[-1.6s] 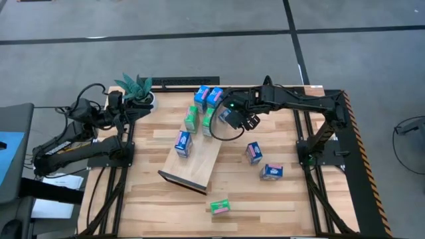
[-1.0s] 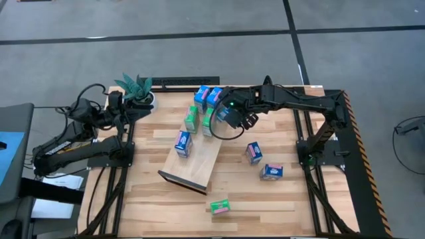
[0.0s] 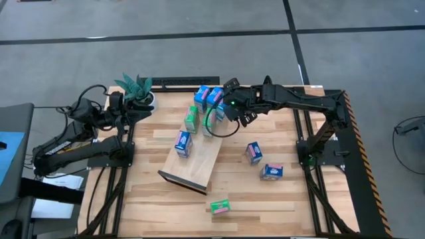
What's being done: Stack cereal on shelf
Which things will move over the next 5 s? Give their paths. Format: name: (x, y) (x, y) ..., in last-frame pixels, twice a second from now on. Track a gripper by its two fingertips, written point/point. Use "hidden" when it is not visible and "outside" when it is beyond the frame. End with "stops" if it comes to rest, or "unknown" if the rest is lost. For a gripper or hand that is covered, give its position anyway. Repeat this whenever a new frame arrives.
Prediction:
right gripper: (229, 116)/(220, 103) (228, 117)/(223, 107) (227, 117)/(226, 110) (225, 114)/(225, 108) (237, 135)/(235, 123) (253, 164)/(248, 143) (254, 162)/(254, 146) (250, 157)/(258, 148) (248, 153)/(257, 146) (246, 147)/(252, 140) (245, 142)/(248, 133)

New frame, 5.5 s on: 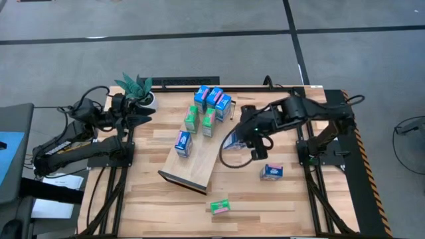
dark blue cereal box: (234, 141) (210, 154) (205, 149) (207, 152) (208, 154) (207, 153) (205, 153) (204, 152) (203, 151) (201, 147) (201, 147)
right gripper: (237, 145)/(232, 135) (215, 158)/(209, 148) (211, 153)/(204, 144) (212, 156)/(204, 148) (213, 157)/(204, 150) (212, 155)/(202, 149) (216, 164)/(204, 144) (215, 173)/(207, 146) (210, 168)/(203, 143) (208, 162)/(200, 140) (221, 160)/(215, 140)

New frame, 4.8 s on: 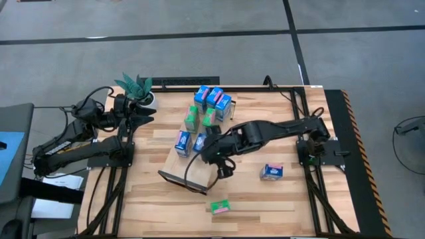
left gripper: (154, 119)/(157, 111) (155, 119)/(157, 111) (154, 119)/(157, 111) (154, 123)/(157, 114) (154, 126)/(158, 118) (154, 126)/(158, 118) (154, 126)/(158, 118) stops
right gripper: (211, 161)/(202, 139) (236, 160)/(234, 140) (252, 177)/(250, 157) (236, 195)/(232, 175) (220, 212)/(215, 193) (218, 210)/(214, 191) (218, 209)/(214, 191) (220, 209)/(215, 191) (218, 211)/(213, 191) (216, 213)/(211, 192) (216, 214)/(211, 193)

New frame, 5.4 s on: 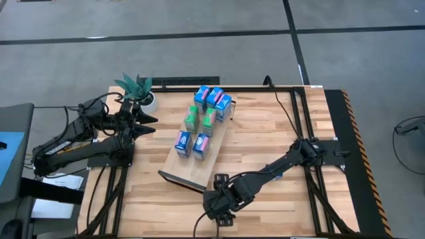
left gripper: (156, 130)/(159, 120) (156, 130)/(159, 120) (156, 130)/(159, 120) (156, 130)/(159, 120) (156, 130)/(159, 120) (156, 130)/(159, 120) (156, 130)/(159, 120) (156, 129)/(159, 119) (157, 124)/(158, 116) (157, 120)/(157, 111) (157, 116)/(156, 109)
right gripper: (216, 214)/(212, 194) (216, 214)/(213, 195) (216, 213)/(213, 197) (216, 211)/(213, 199) (216, 209)/(214, 199) (216, 208)/(214, 199) (222, 199)/(221, 189) (235, 175)/(233, 164) (236, 142)/(230, 133) (233, 138)/(226, 129) (230, 140)/(223, 132)

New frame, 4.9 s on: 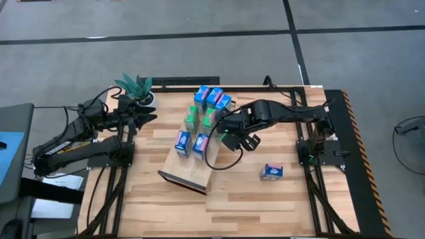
green cereal box: (228, 136) (226, 137) (223, 136) (222, 135) (221, 133) (220, 132) (219, 131) stops
right gripper: (230, 139)/(224, 131) (228, 140)/(222, 132) (226, 140)/(220, 132) (226, 139)/(219, 131) (225, 137)/(218, 129) (224, 136)/(217, 128) (224, 136)/(214, 124) (225, 139)/(214, 121) (228, 139)/(221, 122) (231, 138)/(230, 124) (230, 136)/(233, 125)

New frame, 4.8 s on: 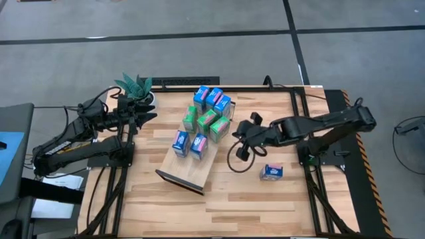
dark blue cereal box: (272, 173) (272, 173) (272, 173) (272, 173) (272, 173) (272, 173) (272, 173) hidden hidden hidden (241, 165)
right gripper: (232, 137)/(236, 125) (226, 134)/(229, 125) (220, 131)/(222, 125) (218, 130)/(220, 124) (220, 133)/(222, 128) (258, 162)/(264, 147) (267, 176)/(271, 161) (269, 180)/(271, 164) (269, 178)/(268, 167) (267, 178)/(266, 167) (248, 171)/(245, 161)

